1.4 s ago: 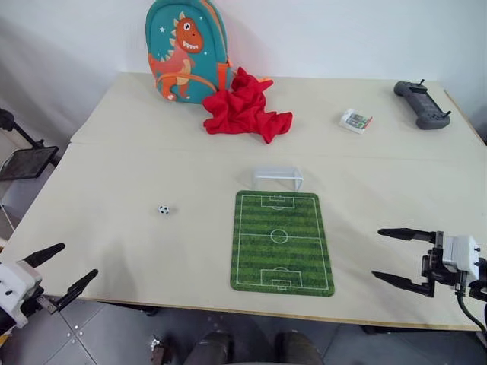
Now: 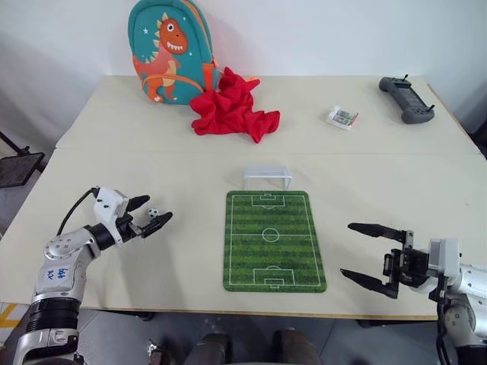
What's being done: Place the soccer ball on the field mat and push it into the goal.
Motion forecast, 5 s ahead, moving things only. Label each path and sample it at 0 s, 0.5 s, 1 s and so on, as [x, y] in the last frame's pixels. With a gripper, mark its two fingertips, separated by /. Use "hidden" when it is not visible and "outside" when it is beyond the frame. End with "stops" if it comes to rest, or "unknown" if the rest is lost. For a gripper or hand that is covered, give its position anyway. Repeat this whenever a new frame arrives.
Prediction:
small soccer ball: [153, 213] [174, 210] [224, 219] [252, 250] [275, 278] [273, 274] [272, 273] [271, 273] [271, 273] [272, 271] [265, 216]
left gripper: [149, 197]/[172, 214] [177, 201]/[187, 212] [231, 212]/[235, 224] [261, 243]/[264, 257] [284, 271]/[287, 287] [285, 266]/[288, 293] [266, 256]/[269, 286] [261, 277]/[263, 293] [274, 284]/[275, 290] [279, 281]/[280, 287] [279, 227]/[281, 231]
right gripper: [348, 226]/[340, 270] [358, 220]/[348, 262] [371, 223]/[365, 269] [367, 239]/[365, 289] [363, 252]/[366, 306] [360, 249]/[363, 302] [377, 237]/[374, 287] [385, 234]/[381, 283] [381, 240]/[380, 290] [378, 241]/[377, 290] [393, 217]/[374, 252]

